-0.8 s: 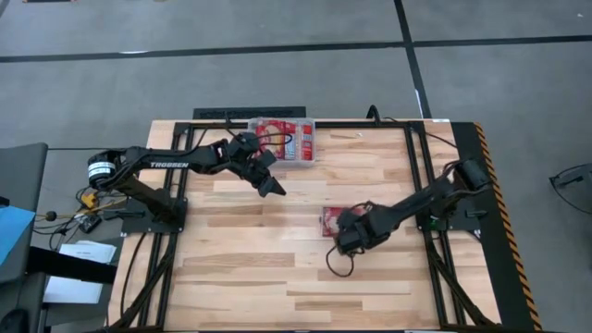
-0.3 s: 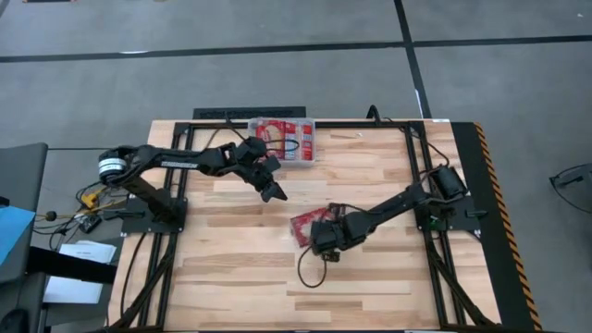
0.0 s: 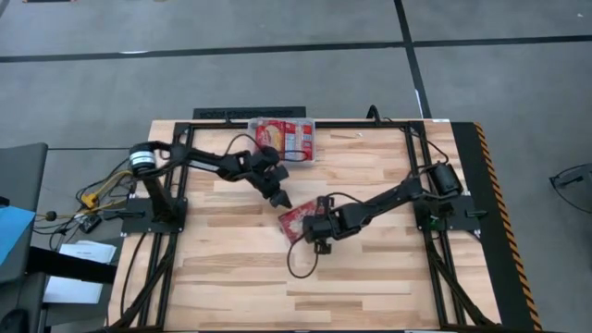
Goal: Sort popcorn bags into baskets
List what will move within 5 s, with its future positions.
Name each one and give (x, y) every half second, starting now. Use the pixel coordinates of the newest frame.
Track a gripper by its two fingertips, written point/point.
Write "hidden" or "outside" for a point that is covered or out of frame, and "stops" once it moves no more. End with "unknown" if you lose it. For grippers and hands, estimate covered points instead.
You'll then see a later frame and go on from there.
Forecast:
red popcorn bag: (302, 221) (297, 218) (294, 216) (299, 171) (301, 134) (297, 133) (298, 137) stops
robot's left gripper: (289, 201)/(292, 205) (291, 210)/(294, 214) (291, 216)/(293, 217) (294, 202)/(295, 202) (288, 126)/(288, 126) (292, 134)/(292, 134) (291, 134)/(294, 134) (288, 132)/(293, 131) (269, 125)/(262, 127) (189, 141)/(178, 155) (205, 172)/(196, 182)
robot's right gripper: (315, 225)/(315, 225) (310, 223)/(310, 223) (306, 215)/(306, 215) (336, 189)/(336, 188) (351, 166)/(351, 165) (350, 171)/(351, 170) (350, 171)/(351, 170) (350, 171)/(351, 170) (350, 174)/(351, 172) (349, 167)/(350, 165) (388, 159)/(389, 157)

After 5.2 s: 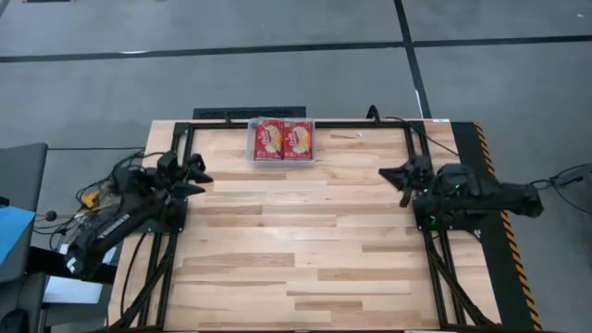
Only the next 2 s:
robot's left gripper: (208, 180)/(200, 188) (208, 183)/(200, 192) (218, 186)/(210, 191) (225, 194)/(221, 194) (225, 193)/(222, 194)
robot's right gripper: (379, 170)/(380, 168) (368, 180)/(369, 177) stops

